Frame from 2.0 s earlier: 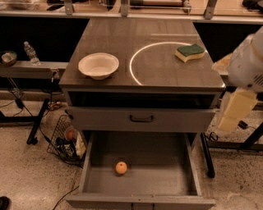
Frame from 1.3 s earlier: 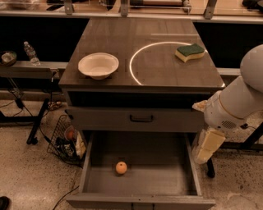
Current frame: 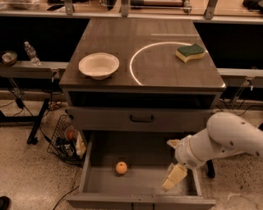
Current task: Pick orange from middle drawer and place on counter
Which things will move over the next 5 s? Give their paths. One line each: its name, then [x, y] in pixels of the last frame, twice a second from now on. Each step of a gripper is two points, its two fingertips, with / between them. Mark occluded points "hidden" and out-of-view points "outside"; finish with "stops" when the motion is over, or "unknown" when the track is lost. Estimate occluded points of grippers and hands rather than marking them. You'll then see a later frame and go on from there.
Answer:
orange: [121, 168] [121, 168] [121, 168] [121, 168] [121, 168] [121, 168] [121, 168] [121, 167] [122, 166] [124, 165] [131, 167]
robot gripper with yellow fingers: [168, 142]/[164, 189] [164, 144]/[158, 189] [160, 145]/[152, 188] [150, 146]/[141, 187] [141, 146]/[133, 185] [133, 146]/[126, 183] [127, 147]/[121, 183] [123, 149]/[117, 180] [121, 154]/[117, 174] [121, 157]/[118, 170] [128, 158]/[125, 171]

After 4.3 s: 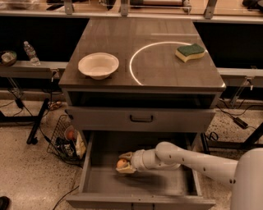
orange: [122, 164] [128, 166] [141, 164] [150, 161] [148, 160] [151, 138] [151, 111] [147, 76] [144, 52] [151, 50] [153, 52]
robot gripper with yellow fingers: [120, 157]/[117, 169] [125, 157]/[122, 170] [137, 155]/[134, 169] [147, 151]/[143, 166] [145, 150]/[141, 165] [147, 128]/[143, 144] [147, 100]/[142, 117] [143, 65]/[138, 83] [140, 41]/[135, 59] [148, 40]/[142, 55] [155, 40]/[144, 59]

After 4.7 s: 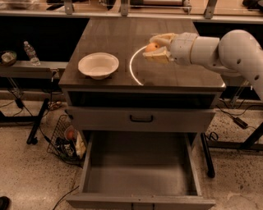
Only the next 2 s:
orange: [153, 50] [153, 53] [154, 56] [155, 58] [157, 57]
robot gripper with yellow fingers: [150, 39]/[144, 54] [158, 40]/[144, 62] [165, 41]/[145, 69] [174, 35]/[148, 71] [186, 17]/[158, 61]

